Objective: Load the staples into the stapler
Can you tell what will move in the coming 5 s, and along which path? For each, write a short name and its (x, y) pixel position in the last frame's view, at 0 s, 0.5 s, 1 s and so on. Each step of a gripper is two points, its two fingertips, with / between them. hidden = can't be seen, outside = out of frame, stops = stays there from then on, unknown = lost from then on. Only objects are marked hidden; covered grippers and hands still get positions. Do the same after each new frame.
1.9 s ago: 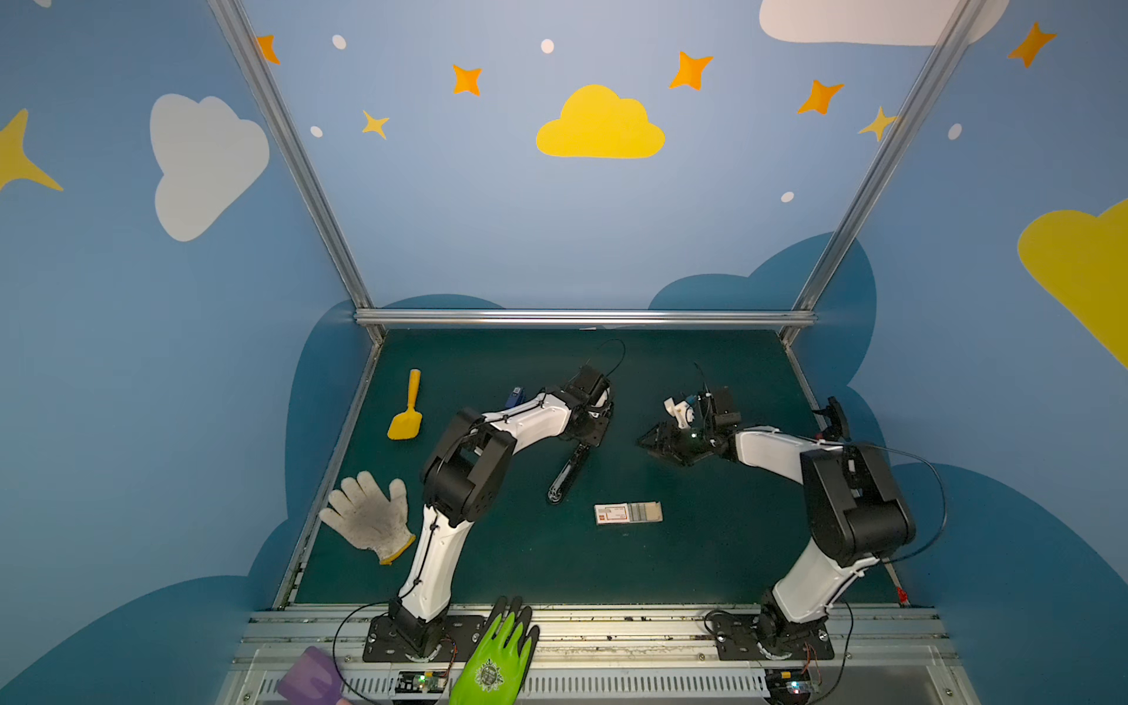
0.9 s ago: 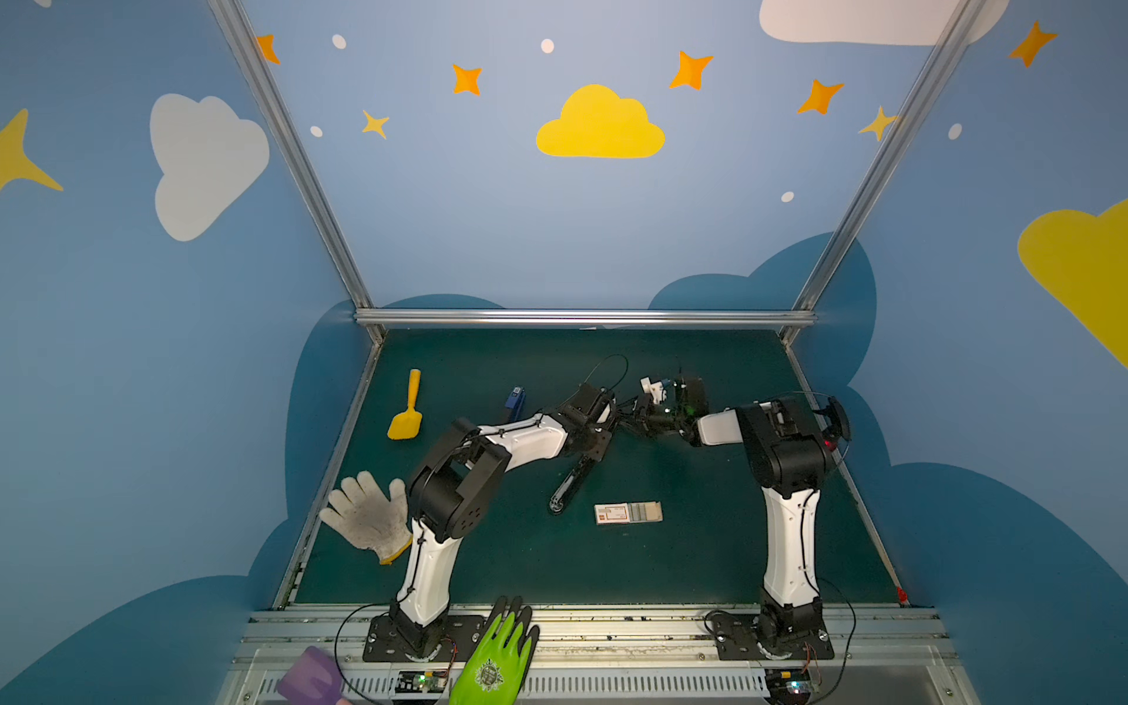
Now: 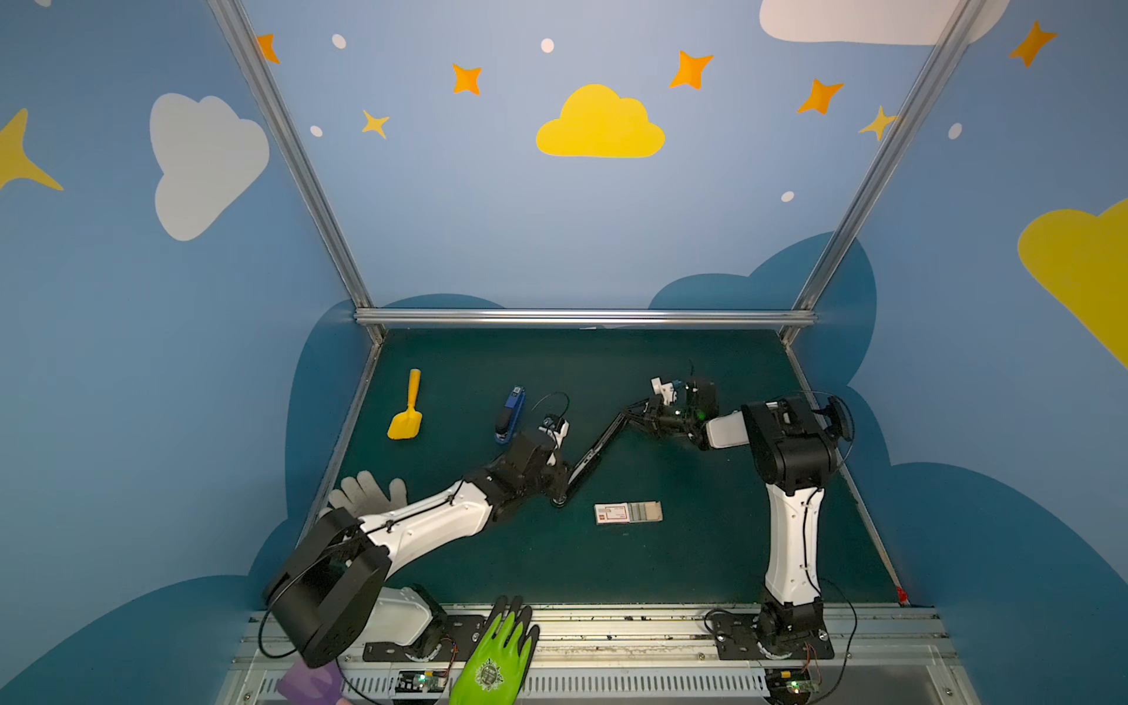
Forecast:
left gripper: (553, 492)/(567, 495) (550, 497)/(562, 506) (554, 493)/(566, 502) (556, 490)/(569, 499) (557, 489)/(569, 498) (557, 489)/(570, 498) (559, 485)/(570, 495) (560, 482)/(571, 492) (561, 478)/(571, 488) (564, 464)/(573, 477) (566, 460)/(575, 472)
right gripper: (629, 411)/(633, 421) (629, 411)/(633, 421) (629, 411)/(633, 421) (631, 412)/(635, 422) (633, 412)/(636, 423) (628, 411)/(632, 423) (616, 409)/(620, 421) (605, 407)/(608, 420) (596, 407)/(599, 421) (594, 414)/(599, 428) (592, 418)/(598, 432)

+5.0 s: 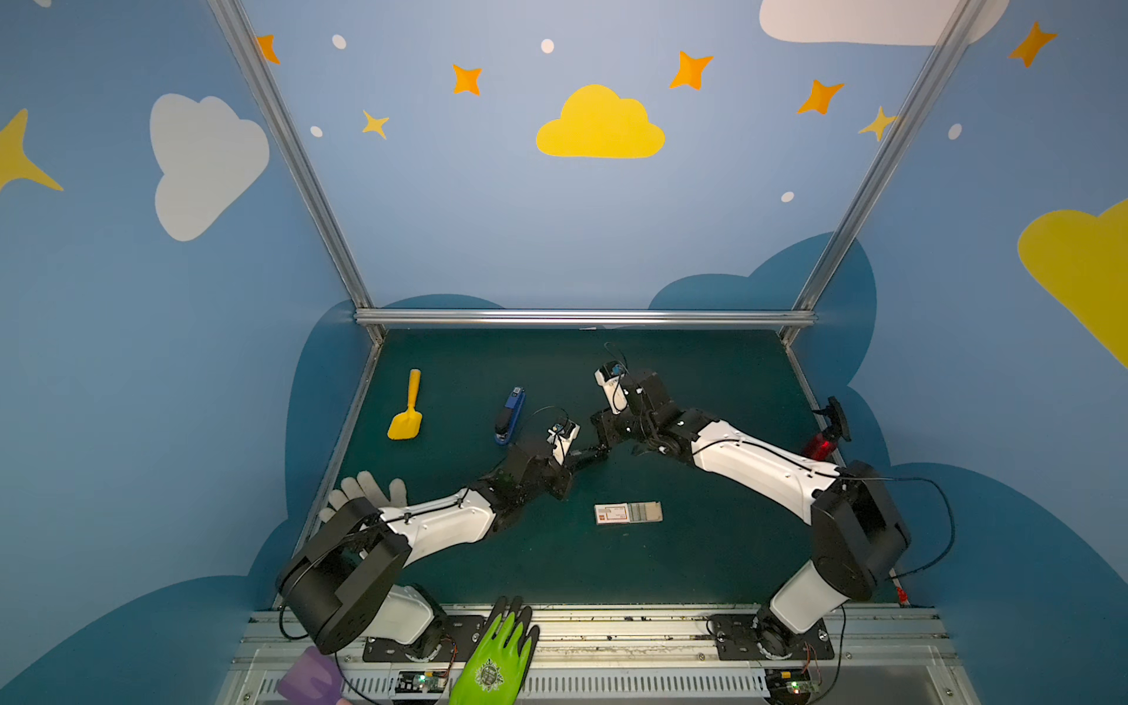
black stapler: (589, 448) (586, 451) (583, 450) (583, 441) (584, 434) (585, 427) stops
left gripper: (566, 460)/(575, 472) (569, 459)/(578, 471) (570, 457)/(581, 467) (574, 445)/(586, 452) (575, 438)/(588, 445) (576, 433)/(590, 439) (577, 430)/(591, 435) (578, 428)/(592, 434) (577, 431)/(591, 436) (571, 429)/(586, 436) (555, 424)/(561, 446)
right gripper: (592, 418)/(598, 432) (586, 427)/(592, 441) (589, 437)/(593, 453) (606, 452)/(613, 465) (617, 460)/(625, 472) (627, 467)/(635, 479) (633, 471)/(641, 483) (633, 471)/(641, 483) (633, 471)/(641, 483) (630, 473)/(639, 486) (623, 460)/(631, 472)

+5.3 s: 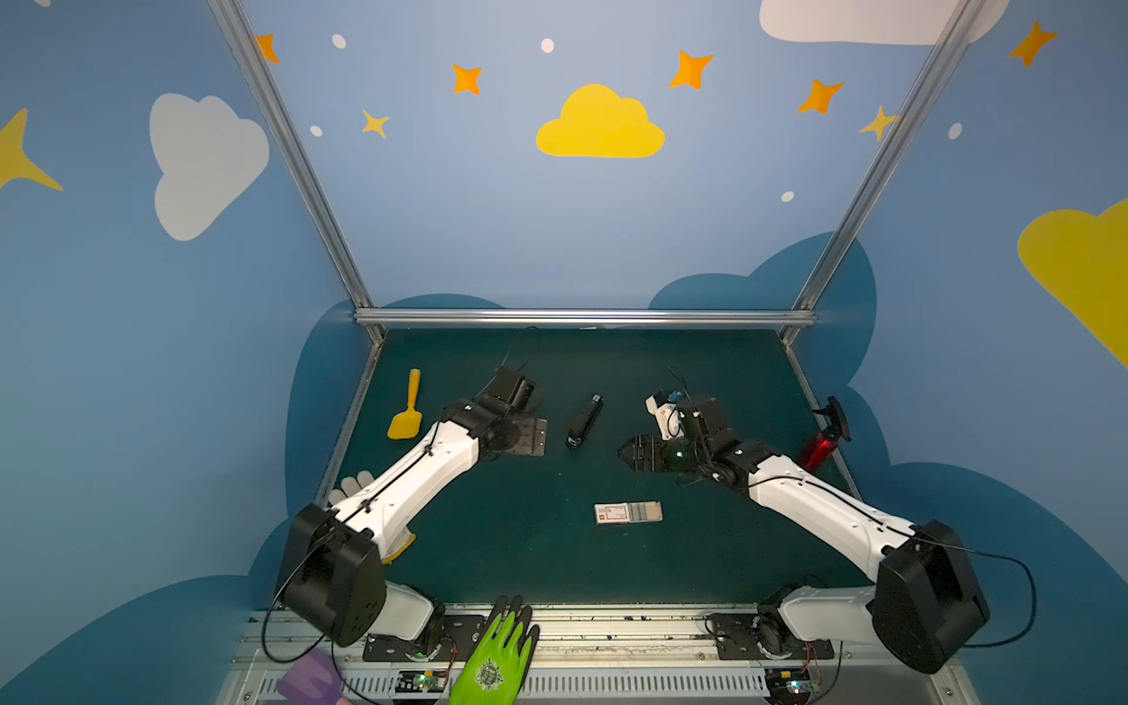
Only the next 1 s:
left gripper: (545, 421)/(543, 455) (476, 439)/(474, 460) (463, 442)/(462, 460)
right gripper: (619, 449)/(626, 462) (686, 425)/(682, 446) (714, 441)/(712, 458)

